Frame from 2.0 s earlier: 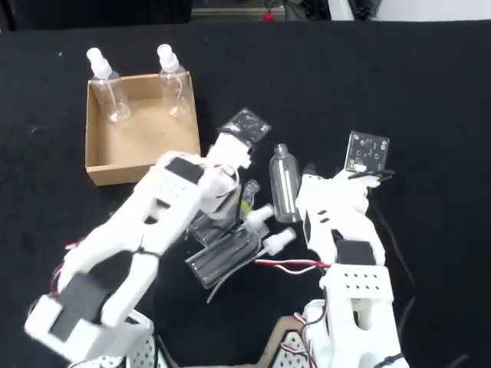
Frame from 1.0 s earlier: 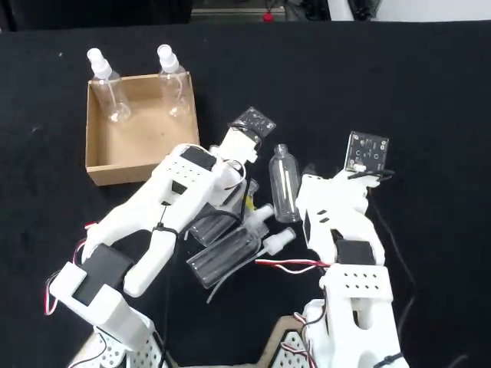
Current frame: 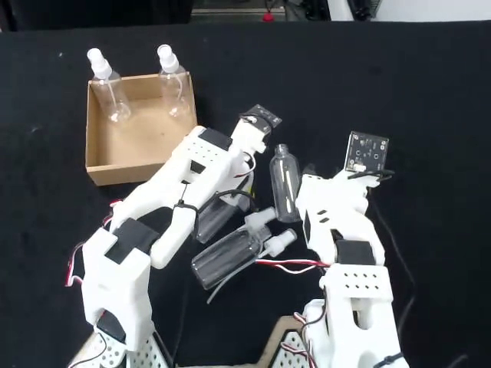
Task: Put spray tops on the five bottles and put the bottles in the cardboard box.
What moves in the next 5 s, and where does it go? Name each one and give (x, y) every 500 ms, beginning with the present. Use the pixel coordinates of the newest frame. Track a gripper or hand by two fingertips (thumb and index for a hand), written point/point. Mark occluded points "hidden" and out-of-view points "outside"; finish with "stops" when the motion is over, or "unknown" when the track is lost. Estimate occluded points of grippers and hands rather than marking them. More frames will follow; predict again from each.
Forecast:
clear plastic bottle: (222, 210) (199, 209) (162, 213) (124, 217) (115, 217) (117, 216) (117, 216) (117, 216) (117, 216) (115, 214) (111, 208)
white spray top with tube: hidden hidden (203, 181) (203, 181) (203, 181) (203, 181) (203, 181) (203, 181) (201, 182) (204, 172) (216, 148)
left gripper: (229, 186)/(252, 203) (206, 183)/(231, 199) (167, 182)/(193, 195) (117, 187)/(151, 191) (100, 188)/(137, 188) (101, 187)/(137, 186) (101, 187)/(137, 186) (101, 187)/(137, 186) (101, 187)/(137, 186) (99, 184)/(136, 184) (92, 178)/(131, 178)
right gripper: (307, 166)/(312, 164) (306, 167)/(311, 165) (289, 171)/(295, 169) (245, 173)/(250, 171) (217, 161)/(225, 158) (207, 154)/(224, 150) (206, 157)/(228, 153) (203, 159)/(226, 155) (201, 159)/(220, 155) (206, 146)/(220, 141) (217, 112)/(231, 108)

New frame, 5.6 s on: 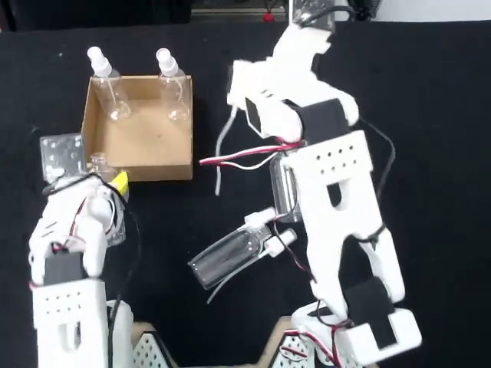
clear plastic bottle: (106, 201) (129, 184) (153, 166) (166, 160) (171, 162) (171, 162) (171, 162) (169, 161) stops
white spray top with tube: (231, 120) (209, 85) (188, 51) (174, 41) (168, 45) (170, 49) (172, 54) (173, 52) (174, 49) (175, 68) (175, 96)
left gripper: (84, 170)/(126, 172) (110, 155)/(152, 159) (136, 140)/(178, 147) (151, 134)/(194, 144) (157, 136)/(200, 146) (157, 136)/(200, 146) (157, 136)/(200, 146) (155, 135)/(198, 146) (152, 134)/(195, 145) stops
right gripper: (229, 73)/(245, 67) (203, 42)/(223, 39) (177, 12)/(202, 11) (160, 0)/(188, 0) (152, 2)/(182, 1) (156, 11)/(186, 5) (160, 19)/(189, 8) (161, 18)/(192, 7) (162, 15)/(194, 3) (164, 39)/(193, 27) (165, 74)/(190, 61)

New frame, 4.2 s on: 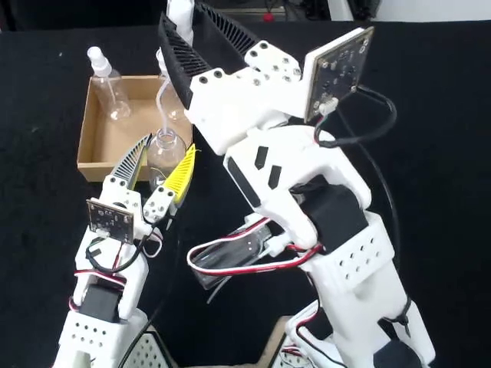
clear plastic bottle: (166, 160) (166, 160) (166, 160) (166, 160) (166, 160) (166, 160) (166, 160) (166, 160) (162, 160) (144, 161) (115, 145)
white spray top with tube: (174, 48) (176, 81) (173, 105) (166, 125) (168, 129) (168, 133) (168, 133) (167, 134) (163, 133) (144, 132) (103, 120)
left gripper: (151, 133)/(194, 144) (151, 133)/(194, 145) (152, 134)/(194, 145) (152, 134)/(194, 145) (152, 134)/(194, 145) (152, 134)/(194, 145) (152, 134)/(194, 145) (152, 134)/(194, 145) (148, 135)/(190, 145) (129, 138)/(172, 143) (88, 127)/(135, 122)
right gripper: (163, 13)/(195, 2) (165, 56)/(191, 43) (164, 84)/(189, 72) (155, 107)/(178, 94) (158, 108)/(182, 94) (163, 96)/(180, 86) (163, 87)/(170, 83) (164, 101)/(171, 96) (193, 106)/(200, 101) (264, 129)/(271, 126) (277, 158)/(283, 155)

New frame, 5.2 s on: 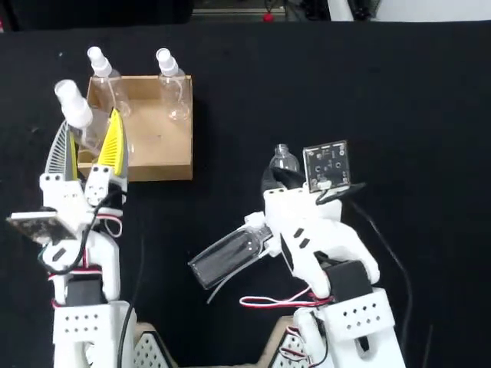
clear plastic bottle: (101, 135) (104, 99) (116, 98) (123, 100) (126, 99) (128, 98) (130, 98) stops
white spray top with tube: (81, 113) (86, 67) (104, 69) (115, 72) (119, 72) (121, 72) (124, 71) (128, 71) stops
left gripper: (66, 120)/(115, 109) (75, 78)/(119, 69) (93, 78)/(134, 71) (105, 80)/(141, 74) (110, 80)/(145, 74) (113, 80)/(146, 74) (115, 80)/(149, 74) (118, 80)/(152, 75) (122, 79)/(156, 76) (120, 80)/(154, 76) (117, 81)/(152, 76)
human hand: outside outside outside outside (94, 360)/(83, 349) (97, 354)/(86, 343) (105, 352)/(94, 341) (115, 357)/(104, 347) (113, 357)/(103, 347) (105, 358)/(96, 348) (99, 358)/(90, 349)

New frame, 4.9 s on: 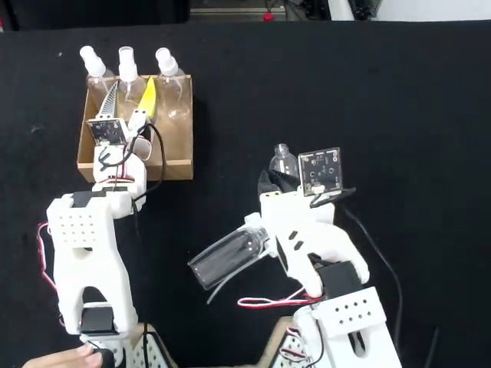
clear bottle with white spray top: (173, 87) (173, 87) (173, 87) (173, 87) (173, 87) (173, 87) (173, 87) (175, 86) (180, 87) (182, 89) (180, 100)
left gripper: (117, 81)/(152, 76) (117, 81)/(152, 76) (117, 81)/(152, 76) (117, 81)/(152, 76) (118, 81)/(153, 76) (120, 81)/(154, 77) (120, 81)/(154, 77) (119, 83)/(157, 79) (118, 85)/(162, 81) stops

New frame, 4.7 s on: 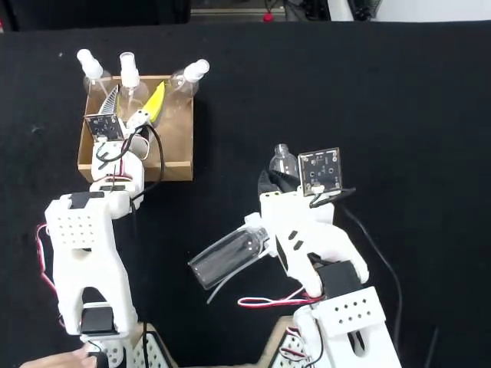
clear bottle with white spray top: (182, 89) (179, 107) (176, 122) (171, 125) stops
left gripper: (118, 85)/(163, 81) (116, 88)/(162, 84) (115, 90)/(161, 87) (115, 90)/(161, 87) (111, 95)/(159, 92) (114, 106)/(162, 103) (125, 114)/(176, 109) (140, 118)/(194, 108) (143, 115)/(189, 103) (148, 120)/(189, 111) (151, 119)/(191, 108)
human hand: (94, 360)/(86, 351) (88, 364)/(80, 355) (82, 366)/(74, 359) (77, 366)/(70, 360) outside outside outside outside outside outside outside

